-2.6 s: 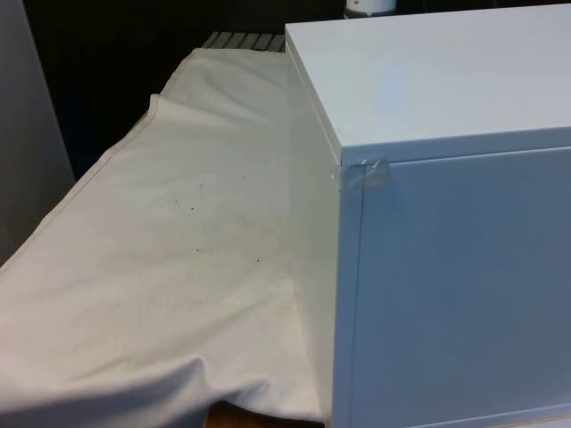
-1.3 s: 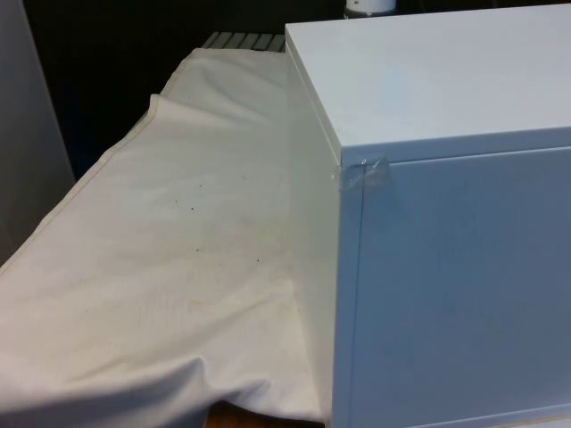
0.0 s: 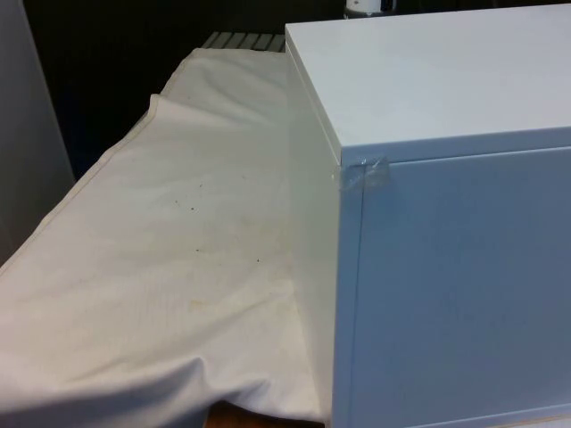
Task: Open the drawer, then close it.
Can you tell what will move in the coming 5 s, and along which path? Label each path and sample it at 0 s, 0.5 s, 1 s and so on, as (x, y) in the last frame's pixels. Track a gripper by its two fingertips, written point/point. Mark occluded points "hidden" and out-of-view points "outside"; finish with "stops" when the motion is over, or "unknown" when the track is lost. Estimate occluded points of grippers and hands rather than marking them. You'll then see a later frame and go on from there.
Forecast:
robot gripper: outside outside outside outside outside (399, 11)/(474, 5) (398, 23)/(468, 17) (395, 32)/(464, 27) (397, 39)/(461, 35) (399, 45)/(459, 41) (401, 48)/(454, 44)

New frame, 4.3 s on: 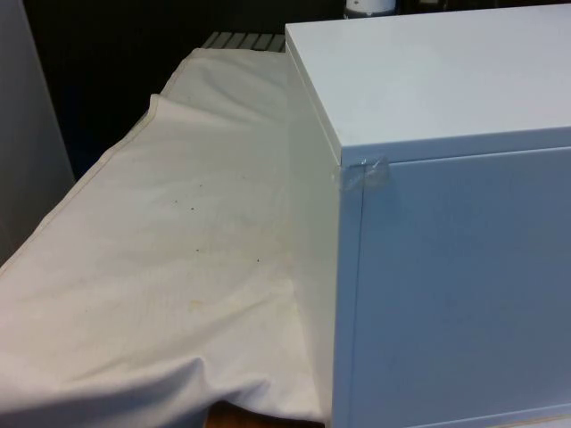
white metal drawer: hidden hidden hidden hidden hidden hidden hidden hidden (424, 49) (417, 41) (410, 33)
robot gripper: (399, 44)/(460, 40) (400, 47)/(457, 43) (405, 49)/(447, 47) (413, 51)/(434, 50) (417, 52)/(429, 51) (418, 53)/(428, 52) (417, 55)/(427, 54) (415, 54)/(426, 53) (411, 49)/(422, 48) (404, 41)/(415, 40) (397, 33)/(408, 32)

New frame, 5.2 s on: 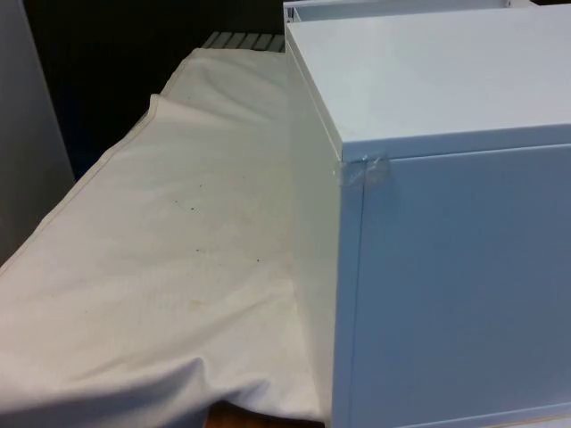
robot gripper: (394, 30)/(405, 29) (394, 30)/(405, 29) (396, 29)/(407, 29) (395, 42)/(406, 41) (394, 52)/(405, 51) (393, 53)/(404, 52) (393, 53)/(403, 52) (397, 51)/(408, 50) (397, 50)/(408, 49) (395, 53)/(406, 52) (392, 55)/(403, 54)

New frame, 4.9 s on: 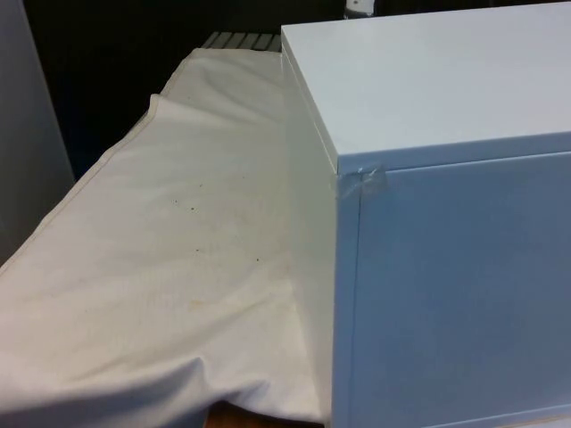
white metal drawer: hidden (409, 64) (407, 51) (408, 42) (415, 45) hidden hidden hidden hidden hidden hidden
robot gripper: (393, 55)/(403, 54) (389, 53)/(400, 53) (386, 42)/(397, 41) (384, 35)/(395, 34) (386, 39)/(396, 38) (387, 44)/(398, 43) (387, 45)/(398, 44) (386, 45)/(397, 44) (381, 36)/(392, 35) (377, 27)/(389, 26) (380, 19)/(393, 18)

